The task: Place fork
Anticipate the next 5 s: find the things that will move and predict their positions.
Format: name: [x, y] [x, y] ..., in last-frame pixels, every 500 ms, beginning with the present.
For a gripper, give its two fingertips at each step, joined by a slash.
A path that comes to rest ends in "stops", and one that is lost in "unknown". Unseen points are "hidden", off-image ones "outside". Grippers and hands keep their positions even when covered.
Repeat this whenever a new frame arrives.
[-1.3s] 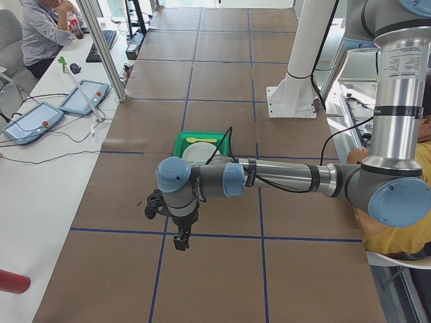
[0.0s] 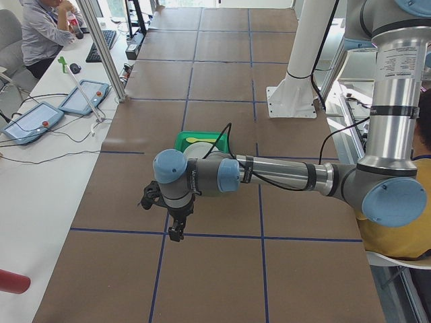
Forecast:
pale plastic fork: hidden hidden hidden [201, 162] [201, 162] [201, 162] [200, 159] [195, 167] [191, 174] [192, 176] [192, 178]
black robot gripper: [175, 241]/[180, 238] [184, 216]/[186, 214] [192, 192]/[192, 189] [201, 167]/[197, 165] [201, 166]/[198, 163] [201, 165]/[198, 163] [200, 162]/[196, 160] [196, 169]/[192, 168] [191, 177]/[187, 174] [188, 179]/[185, 176] [184, 181]/[182, 178]

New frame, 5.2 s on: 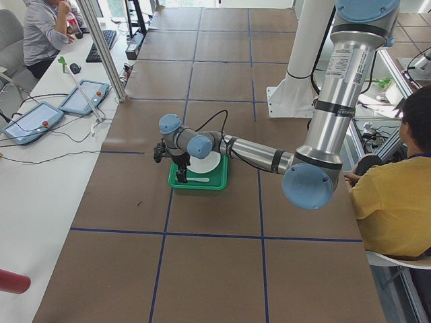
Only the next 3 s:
black robot gripper: [182, 182]/[181, 179] [174, 210]/[176, 208] [177, 227]/[180, 225] [181, 243]/[186, 240] [182, 244]/[187, 241] [181, 244]/[186, 240] [179, 242]/[183, 239]

